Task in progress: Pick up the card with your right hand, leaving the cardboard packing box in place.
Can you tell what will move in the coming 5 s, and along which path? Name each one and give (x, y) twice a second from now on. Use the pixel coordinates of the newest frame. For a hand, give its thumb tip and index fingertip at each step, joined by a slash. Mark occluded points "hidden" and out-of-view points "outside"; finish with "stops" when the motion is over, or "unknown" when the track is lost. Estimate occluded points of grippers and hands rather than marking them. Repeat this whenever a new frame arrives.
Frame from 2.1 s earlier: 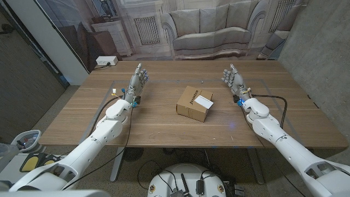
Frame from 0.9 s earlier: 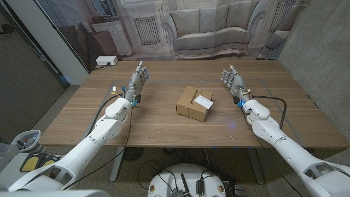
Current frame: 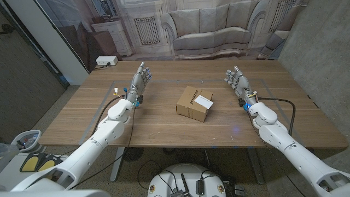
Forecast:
right robot hand: (235, 66)/(227, 71) (236, 67)/(228, 70) (238, 68)/(230, 71) (241, 69)/(232, 72) (242, 71)/(234, 73) (244, 72)/(235, 74) (246, 74)/(237, 75) (247, 75)/(237, 76) (248, 77)/(238, 78) stops

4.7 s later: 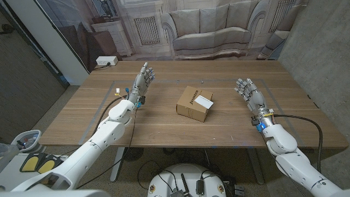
right robot hand: (248, 79)/(238, 79) (247, 80)/(238, 80) (248, 83)/(239, 83) (250, 87)/(241, 86) (250, 90)/(242, 88) (248, 92)/(241, 89) (244, 93)/(241, 88) (242, 94)/(240, 87) (240, 94)/(239, 86) (238, 96)/(239, 86) (237, 98)/(239, 86)

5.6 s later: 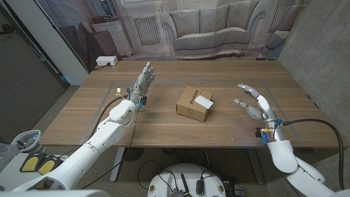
right robot hand: (235, 100)/(238, 85) (233, 101)/(236, 86) (231, 102)/(233, 88) (229, 104)/(230, 90) (227, 106)/(227, 92) (225, 107)/(224, 94) (223, 108)/(221, 95) (221, 109)/(219, 97) (220, 110)/(217, 98) (218, 111)/(215, 99) (217, 111)/(213, 100)

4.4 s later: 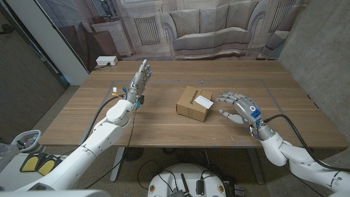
right robot hand: (218, 111)/(215, 99) (217, 111)/(213, 100) (215, 110)/(211, 101) (214, 110)/(211, 101) (213, 109)/(210, 100) (213, 107)/(209, 100) stops

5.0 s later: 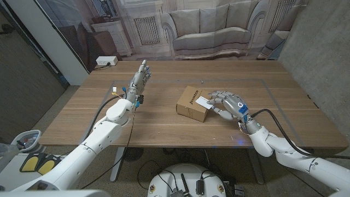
white card: (205, 103) (205, 103) (205, 103) (205, 103) (204, 102) (204, 100) (204, 98) (205, 95) (206, 90) (206, 87) (206, 83)
left robot hand: (145, 60)/(149, 66) (146, 60)/(149, 66) (146, 59)/(150, 65) (146, 59)/(149, 65) (143, 58)/(147, 64) (141, 56)/(146, 62) (141, 54)/(146, 61) (141, 53)/(146, 60) (140, 53)/(145, 60) stops
right robot hand: (211, 107)/(207, 102) (212, 106)/(208, 102) (212, 106)/(209, 102) (212, 104)/(208, 101) (210, 102)/(207, 99) (209, 99)/(206, 98) (209, 97)/(206, 96) (209, 94)/(207, 93) (211, 90)/(208, 88) (212, 86)/(209, 84) (212, 82)/(210, 81)

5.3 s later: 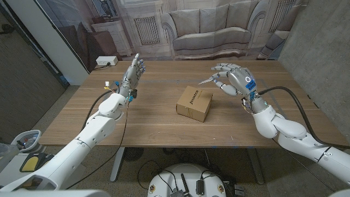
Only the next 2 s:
white card: (206, 81) (206, 77) (206, 72) (205, 67) (205, 64)
right robot hand: (213, 80)/(210, 78) (213, 76)/(210, 74) (213, 70)/(210, 69) (213, 64)/(210, 63) (212, 62)/(209, 60)

